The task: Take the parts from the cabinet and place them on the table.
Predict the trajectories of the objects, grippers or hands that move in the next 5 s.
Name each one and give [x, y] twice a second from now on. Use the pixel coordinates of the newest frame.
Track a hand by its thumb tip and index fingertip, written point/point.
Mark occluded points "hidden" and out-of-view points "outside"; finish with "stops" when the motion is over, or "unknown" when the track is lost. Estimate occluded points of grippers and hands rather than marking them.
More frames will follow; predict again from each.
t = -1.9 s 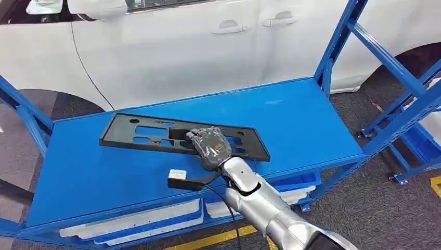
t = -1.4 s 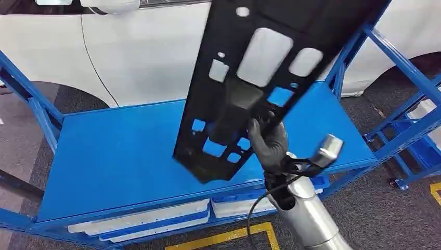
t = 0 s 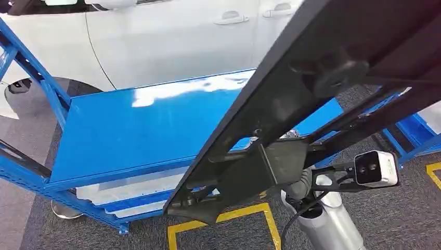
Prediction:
black plastic license plate holder: [307, 104] [307, 100] [308, 105] [309, 111] [314, 119] [324, 131] [334, 144] [341, 175] [343, 190] [336, 121] [333, 110]
right robot hand: [281, 160]/[284, 135] [279, 157]/[277, 133] [283, 157]/[273, 134] [286, 157]/[270, 134] [291, 163]/[270, 140] [298, 177]/[278, 154] [306, 191]/[286, 167] [311, 212]/[293, 180] [312, 218]/[296, 180] [305, 175]/[294, 146] [303, 168]/[296, 138]

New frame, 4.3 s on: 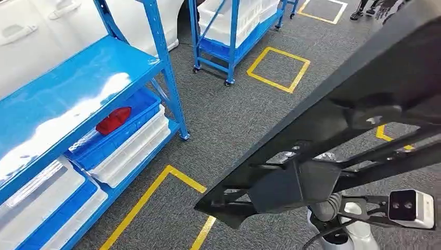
black plastic license plate holder: [338, 128] [334, 110] [331, 110] [331, 103] [328, 99] [322, 96] [317, 93] [315, 89] [311, 85] [307, 84] [305, 83]
right robot hand: [307, 180]/[293, 152] [303, 169]/[296, 138] [303, 166]/[296, 137] [301, 165]/[297, 131] [299, 163]/[299, 129] [296, 161]/[301, 130] [293, 158]/[303, 130] [292, 152]/[303, 126] [287, 148]/[301, 123] [283, 148]/[299, 122] [284, 147]/[298, 121]

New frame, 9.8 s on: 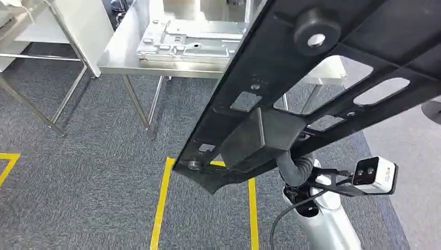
black plastic license plate holder: [307, 84] [304, 82] [302, 80] [296, 79] [289, 77] [295, 81] [300, 84] [305, 86] [301, 85] [290, 81] [283, 77]
right robot hand: [283, 151]/[298, 123] [282, 148]/[297, 121] [281, 145]/[296, 119] [277, 143]/[294, 120] [271, 142]/[290, 122] [276, 146]/[287, 123] [281, 151]/[283, 123] [285, 154]/[279, 122] [283, 152]/[274, 121] [275, 147]/[274, 121] [271, 143]/[288, 123]

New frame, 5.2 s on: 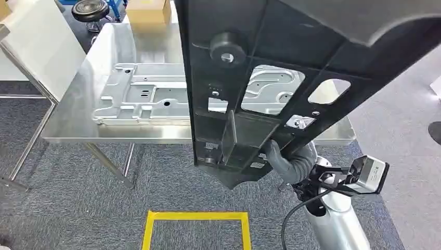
black plastic license plate holder: [281, 77] [290, 81] [295, 82] [294, 80] [297, 79] [295, 77] [286, 65] [258, 83] [233, 108] [221, 119] [210, 124]
right robot hand: [272, 141]/[289, 121] [278, 147]/[279, 121] [283, 150]/[273, 120] [283, 146]/[277, 116] [283, 145]/[278, 114] [291, 143]/[285, 110] [313, 120]/[310, 87] [266, 100]/[262, 81] [230, 111]/[225, 98] [221, 121]/[215, 110] [204, 125]/[199, 107]

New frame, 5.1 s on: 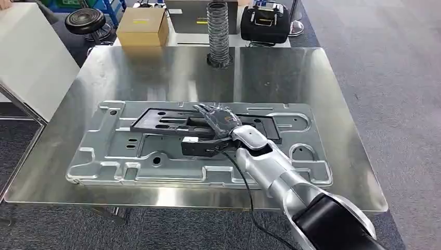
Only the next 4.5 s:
black plastic license plate holder: [206, 126] [208, 130] [212, 131] [215, 120] [217, 108] [215, 92] [213, 76] [208, 61] [202, 49] [198, 39]
right robot hand: [198, 126]/[194, 106] [186, 122]/[174, 95] [288, 113]/[315, 103] [348, 161]/[383, 136] [396, 199]/[437, 162] outside outside outside outside outside

